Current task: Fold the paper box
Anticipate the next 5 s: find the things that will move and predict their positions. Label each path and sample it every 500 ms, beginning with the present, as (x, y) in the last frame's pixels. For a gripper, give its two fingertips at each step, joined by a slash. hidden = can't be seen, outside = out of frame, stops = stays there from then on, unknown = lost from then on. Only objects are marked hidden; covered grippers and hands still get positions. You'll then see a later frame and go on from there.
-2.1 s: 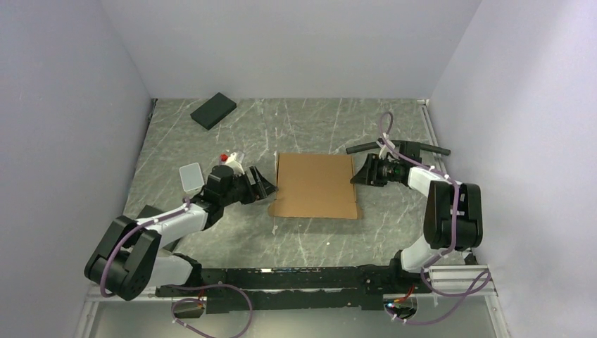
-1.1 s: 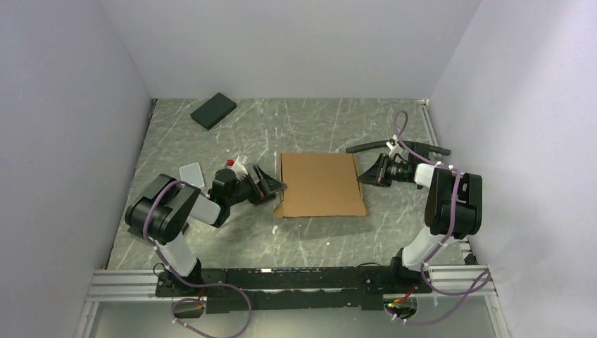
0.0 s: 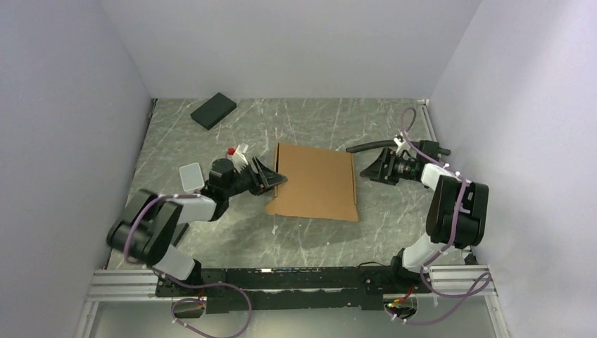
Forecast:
brown cardboard box: (314, 182) (280, 156) (277, 150) (299, 156) (301, 166) (299, 175) (297, 182) stops
robot's left gripper: (280, 184)/(286, 179) (253, 156)/(267, 156) (261, 130)/(278, 141) (300, 151)/(307, 166) (309, 173)/(312, 185) (303, 194)/(314, 213) (310, 213)/(326, 236) (278, 228)/(298, 244) (274, 232)/(289, 249) (272, 222)/(288, 238) (276, 221)/(287, 233)
robot's right gripper: (361, 173)/(370, 178) (369, 164)/(380, 163) (370, 165)/(381, 164) (373, 164)/(384, 164) (374, 165)/(386, 165) (374, 165)/(385, 165) (373, 170)/(386, 167) (340, 188)/(348, 169) (329, 188)/(337, 175) (335, 182)/(346, 173) (335, 181)/(347, 173)

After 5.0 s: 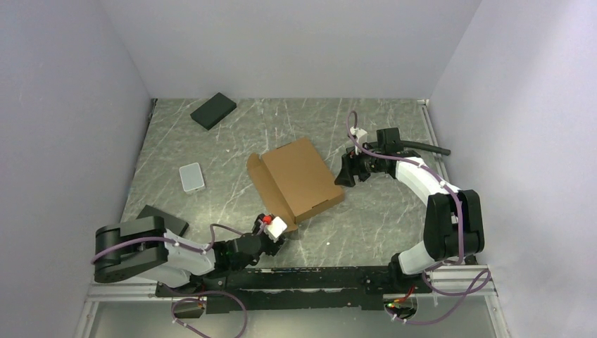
robot's left gripper: (276, 221)/(287, 233) (284, 224)/(290, 230) (289, 226)/(289, 226) (291, 227)/(291, 227) (293, 227)/(293, 227) (295, 227)/(295, 227) (296, 227)/(296, 227) (294, 226)/(294, 226) (295, 225)/(295, 225) (301, 222)/(301, 222) (294, 208)/(307, 219)
robot's right gripper: (335, 181)/(346, 173) (336, 182)/(347, 174) (335, 182)/(346, 174) (333, 185)/(344, 178) (333, 187)/(343, 182) (333, 188)/(341, 183) (332, 188)/(340, 183) stops

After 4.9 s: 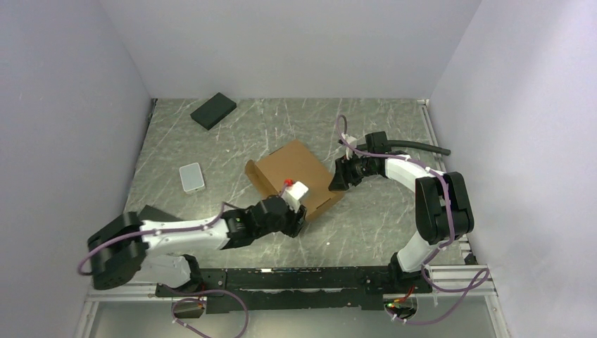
brown cardboard box: (295, 183) (295, 183) (292, 188) (295, 196) (309, 208) (316, 215) stops
robot's left gripper: (296, 213)/(306, 221) (234, 190)/(258, 189) (239, 169)/(257, 170) (256, 165)/(264, 165) (267, 186)/(273, 186) (269, 189)/(280, 189) (246, 211)/(258, 210) (251, 208)/(261, 207) (258, 211)/(261, 210) (261, 208)/(265, 208) (263, 213)/(264, 212)

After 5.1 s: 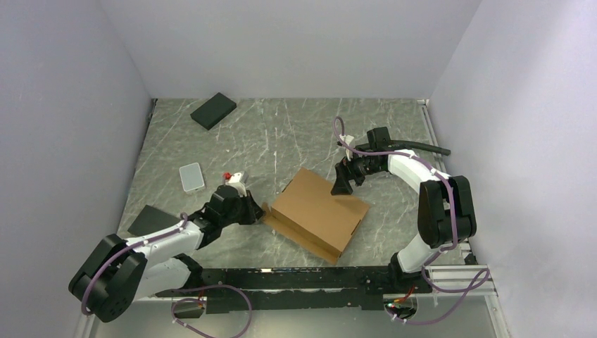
robot's left gripper: (263, 212)/(264, 212) (265, 213)/(265, 213) (268, 215)/(268, 215) (267, 215)/(267, 215) (267, 218)/(267, 218) (269, 220)/(269, 220) stops
robot's right gripper: (332, 192)/(341, 180) (331, 193)/(340, 181) (326, 192)/(336, 182) (322, 189)/(328, 186) stops

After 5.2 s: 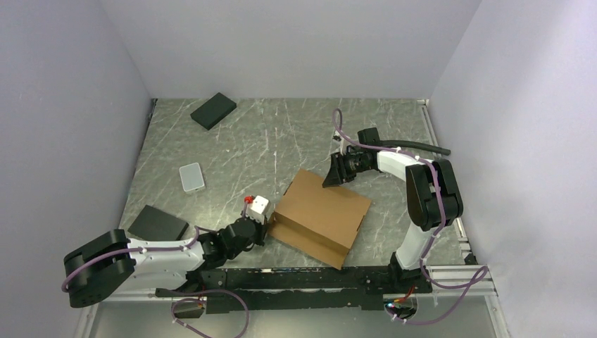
robot's left gripper: (270, 223)/(270, 223) (271, 223)/(271, 223) (271, 220)/(271, 220) (270, 211)/(273, 213) (255, 217)/(271, 219) (255, 241)/(256, 240) (259, 242)/(261, 241) (265, 237)/(266, 237) (275, 209)/(275, 209) (274, 230)/(286, 228) (316, 237)/(316, 237)

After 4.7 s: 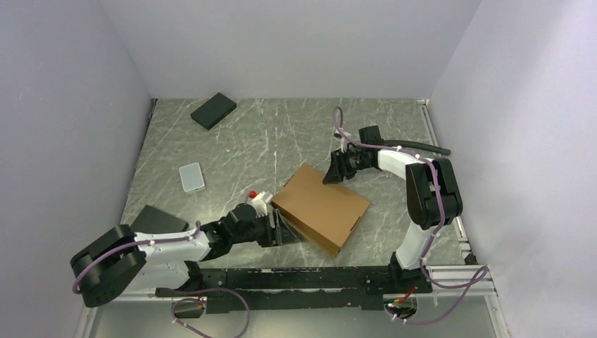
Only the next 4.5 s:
brown cardboard box: (322, 208) (322, 208) (322, 208) (323, 207) (325, 204) (325, 204) (326, 204) (326, 204) (327, 204) (323, 195)
robot's left gripper: (287, 240)/(298, 239) (320, 244)/(320, 244) (319, 255)/(320, 255) (331, 256)/(331, 256) (343, 239)/(344, 239) (318, 221)/(325, 225) (256, 207)/(279, 210) (258, 211)/(281, 210) (264, 206)/(285, 205) (273, 205)/(286, 204)
robot's right gripper: (323, 182)/(328, 180) (323, 182)/(328, 180) (323, 182)/(328, 180) (323, 182)/(328, 180) (322, 181)/(329, 177) (332, 181)/(345, 167) (347, 230)/(347, 201) (353, 247)/(350, 218) (354, 246)/(351, 217) (354, 229)/(354, 215)

